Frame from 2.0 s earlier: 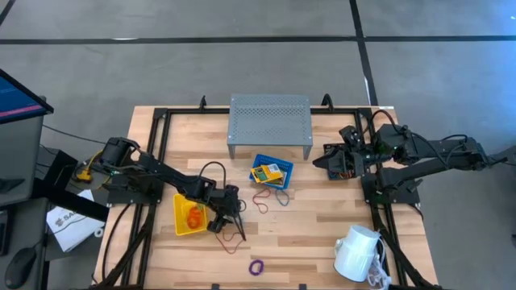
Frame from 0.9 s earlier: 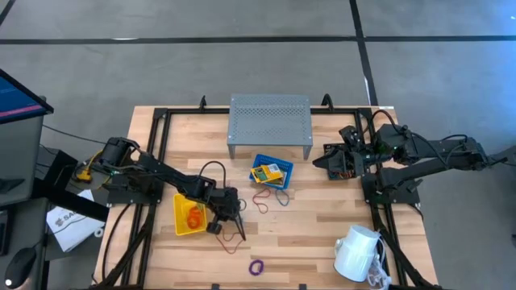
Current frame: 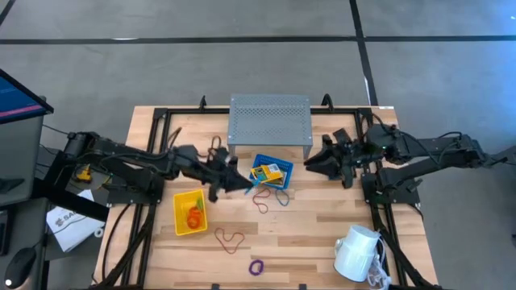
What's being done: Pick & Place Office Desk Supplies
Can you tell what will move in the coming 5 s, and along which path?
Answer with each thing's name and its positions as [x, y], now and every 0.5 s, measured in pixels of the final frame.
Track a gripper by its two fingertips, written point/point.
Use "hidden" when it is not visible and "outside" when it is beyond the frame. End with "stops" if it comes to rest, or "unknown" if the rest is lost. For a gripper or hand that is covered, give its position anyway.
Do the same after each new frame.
bright blue elastic band: [252, 186] [249, 182] [248, 182] [247, 182] [247, 181] [246, 182] [246, 182] [255, 178] [283, 161] [328, 150] [340, 161]
robot's left gripper: [253, 187]/[253, 187] [251, 181]/[251, 181] [249, 182]/[249, 182] [249, 181]/[249, 181] [249, 181]/[249, 181] [247, 181]/[247, 181] [247, 182]/[247, 182] [248, 179]/[245, 181] [243, 172]/[231, 178] [240, 172]/[237, 184] [232, 168]/[230, 178]
robot's right gripper: [306, 169]/[304, 165] [281, 177]/[279, 169] [263, 180]/[259, 166] [259, 181]/[256, 169] [252, 178]/[250, 168] [251, 178]/[250, 171] [251, 177]/[251, 177] [257, 171]/[257, 171] [281, 154]/[281, 154] [331, 146]/[331, 146] [346, 158]/[346, 158]

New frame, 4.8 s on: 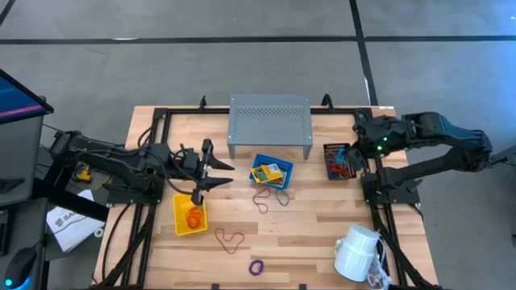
bright blue elastic band: [339, 157] [340, 168] [343, 163] [339, 163] [341, 163] [340, 165] hidden hidden hidden hidden hidden
robot's right gripper: [342, 152]/[342, 152] [348, 164]/[348, 164] [347, 158]/[347, 158] [344, 158]/[348, 156] [344, 161]/[353, 158] [343, 164]/[347, 162] [321, 165]/[323, 162] [305, 197]/[304, 193] [289, 215]/[288, 212] [283, 210]/[283, 206] [283, 206]/[284, 199]

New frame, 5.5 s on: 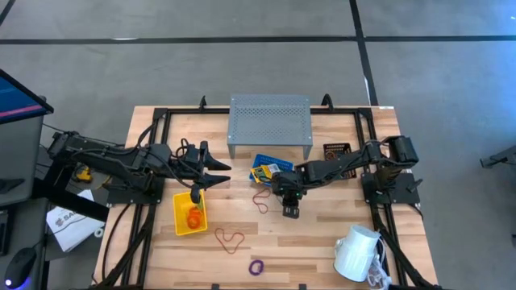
thin blue rubber band: hidden hidden hidden hidden hidden hidden [308, 181] [332, 162] [338, 164] [337, 167] [336, 168]
robot's right gripper: [284, 206]/[284, 200] [282, 207]/[283, 201] [284, 207]/[285, 202] [287, 205]/[287, 205] [289, 212]/[289, 212] [291, 206]/[291, 206] [308, 185]/[308, 185] [335, 161]/[335, 161] [341, 166]/[341, 166] [340, 165]/[343, 163] [328, 161]/[333, 157]

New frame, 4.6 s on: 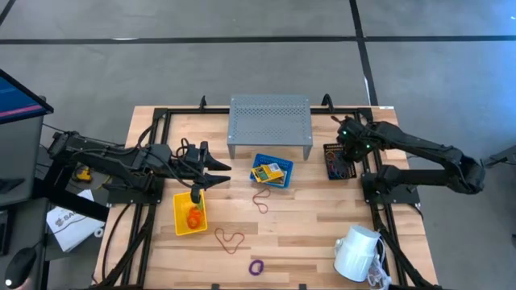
robot's left gripper: [232, 169]/[231, 178] [234, 174]/[233, 182] [236, 180]/[236, 188] [214, 176]/[213, 183] [211, 177]/[210, 184] [210, 178]/[209, 185] stops
robot's right gripper: [338, 165]/[343, 161] [323, 158]/[327, 154] [301, 176]/[302, 172] [268, 199]/[269, 194] [262, 210]/[263, 205] [259, 212]/[261, 208] [258, 208]/[260, 204] [260, 207]/[260, 207] [260, 215]/[260, 215] [261, 215]/[261, 215] [263, 211]/[263, 211]

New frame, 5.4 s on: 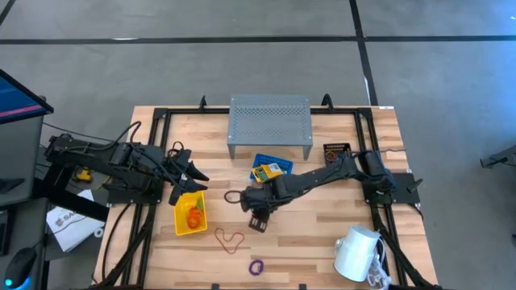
red rubber band: [261, 215] [261, 215] [261, 215] [261, 215] [261, 216] hidden hidden hidden hidden hidden [341, 167]
robot's right gripper: [258, 214]/[261, 208] [252, 218]/[255, 211] [253, 221]/[255, 214] [255, 218]/[256, 214] [257, 213]/[257, 213] [262, 209]/[262, 208] [263, 205]/[263, 205] [265, 197]/[265, 197] [283, 180]/[283, 180] [316, 161]/[316, 161] [338, 154]/[338, 154]

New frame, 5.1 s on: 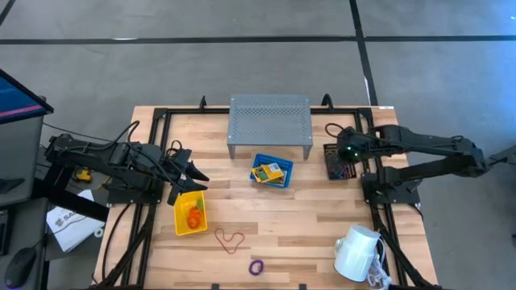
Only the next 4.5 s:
robot's left gripper: [209, 181]/[208, 188] [209, 181]/[208, 188] [209, 181]/[208, 188] [209, 181]/[208, 188] [209, 181]/[208, 188] [209, 181]/[208, 188] [215, 190]/[212, 197] [235, 240]/[229, 247] [253, 244]/[249, 251] [259, 262]/[255, 270]
robot's right gripper: [338, 156]/[338, 156] [340, 159]/[340, 159] [338, 158]/[346, 156] [339, 158]/[346, 156] [334, 157]/[338, 157] [316, 162]/[319, 161] [299, 188]/[301, 185] [294, 184]/[297, 181] [294, 183]/[297, 181] [296, 192]/[298, 189]

